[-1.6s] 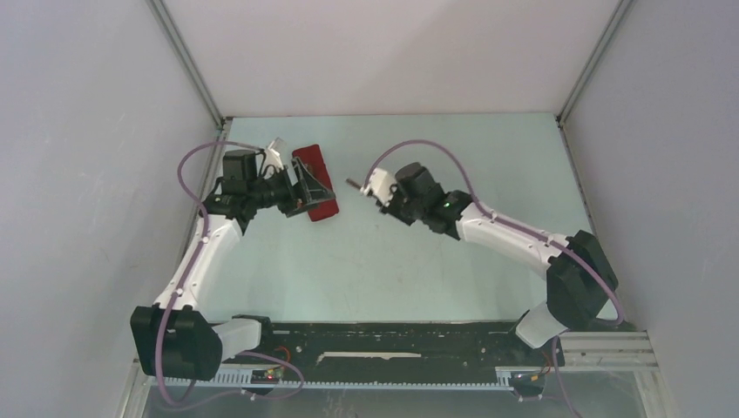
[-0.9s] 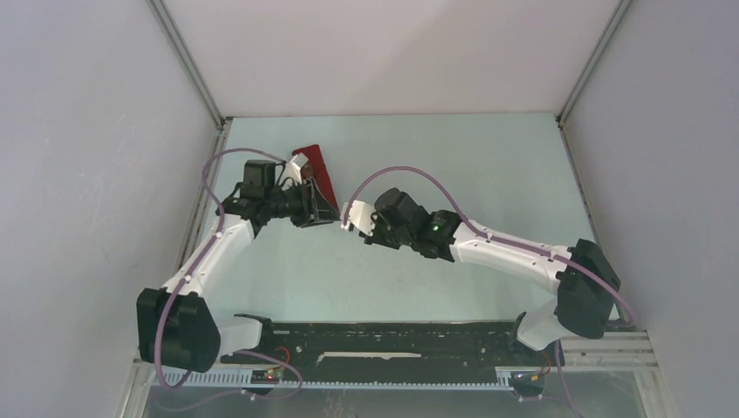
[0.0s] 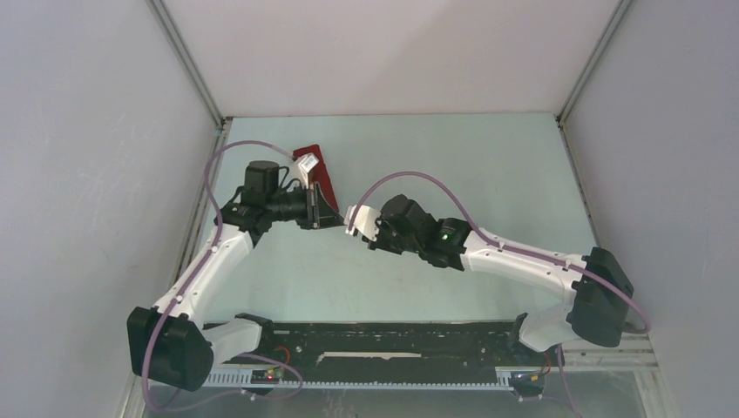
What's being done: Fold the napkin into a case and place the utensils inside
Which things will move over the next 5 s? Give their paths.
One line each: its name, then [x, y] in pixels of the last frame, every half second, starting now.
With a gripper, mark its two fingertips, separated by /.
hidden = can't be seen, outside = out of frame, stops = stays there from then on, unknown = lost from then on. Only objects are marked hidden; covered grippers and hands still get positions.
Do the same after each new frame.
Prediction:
brown wooden fork: [348, 226] [352, 217] [357, 209] [359, 210] [361, 215] [360, 216] [354, 222] [354, 223] [348, 223] [328, 204] [315, 176]
robot's left gripper: [344, 221]/[345, 221] [335, 207]/[335, 207] [351, 212]/[351, 212] [357, 214]/[357, 214] [360, 218]/[360, 218] [330, 202]/[359, 203] [354, 222]/[367, 219] [353, 218]/[361, 217] [351, 216]/[360, 215] [349, 211]/[349, 211] [314, 163]/[314, 163]
robot's right gripper: [378, 236]/[378, 233] [379, 233]/[405, 217] [375, 192]/[383, 206] [374, 195]/[380, 207] [373, 203]/[373, 203] [368, 196]/[368, 196] [361, 195]/[361, 195] [359, 198]/[359, 198] [354, 200]/[354, 200] [357, 195]/[362, 196] [420, 202]/[427, 205]

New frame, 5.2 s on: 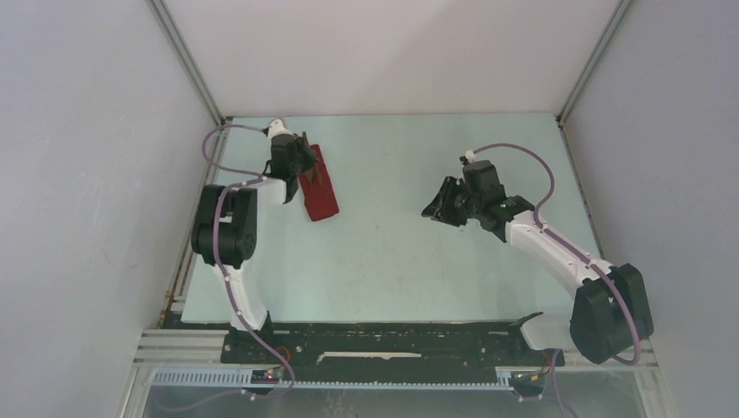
brown wooden fork: [313, 159] [310, 138] [315, 148] [312, 149] [310, 151] [313, 162] [315, 171] [318, 179] stops
robot's left gripper: [313, 151]/[313, 151] [311, 130]/[311, 130] [317, 140]/[317, 140] [308, 140]/[308, 140] [310, 144]/[310, 144] [315, 156]/[315, 156] [318, 162]/[318, 162] [324, 164]/[324, 164] [324, 165]/[325, 164] [318, 169]/[323, 164] [314, 164]/[321, 157]
robot's right gripper: [424, 213]/[431, 216] [428, 216]/[433, 218] [427, 216]/[431, 219] [425, 217]/[430, 219] [425, 221]/[429, 223] [425, 221]/[429, 223] [426, 223]/[429, 225] stops

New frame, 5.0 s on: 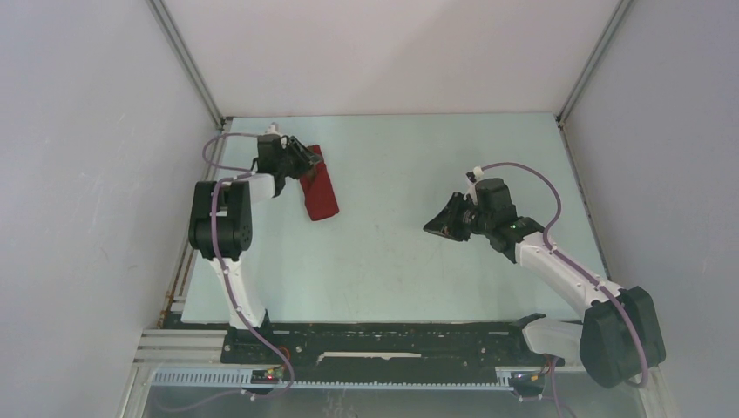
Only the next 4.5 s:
robot's left gripper: [314, 164]/[321, 157] [305, 169]/[315, 162] [304, 148]/[311, 144] [309, 154]/[314, 152] [315, 156]/[315, 156] [318, 159]/[318, 159] [314, 163]/[314, 162] [311, 166]/[315, 162] [305, 145]/[312, 140] [274, 98]/[294, 102]
robot's right gripper: [425, 228]/[427, 229] [425, 228]/[427, 229] [424, 228]/[426, 229] [423, 228]/[425, 229] [423, 227]/[425, 228] [422, 228]/[424, 229] [421, 229]/[422, 229] [420, 229]/[421, 229] [424, 231]/[428, 233] [507, 166]/[545, 170]

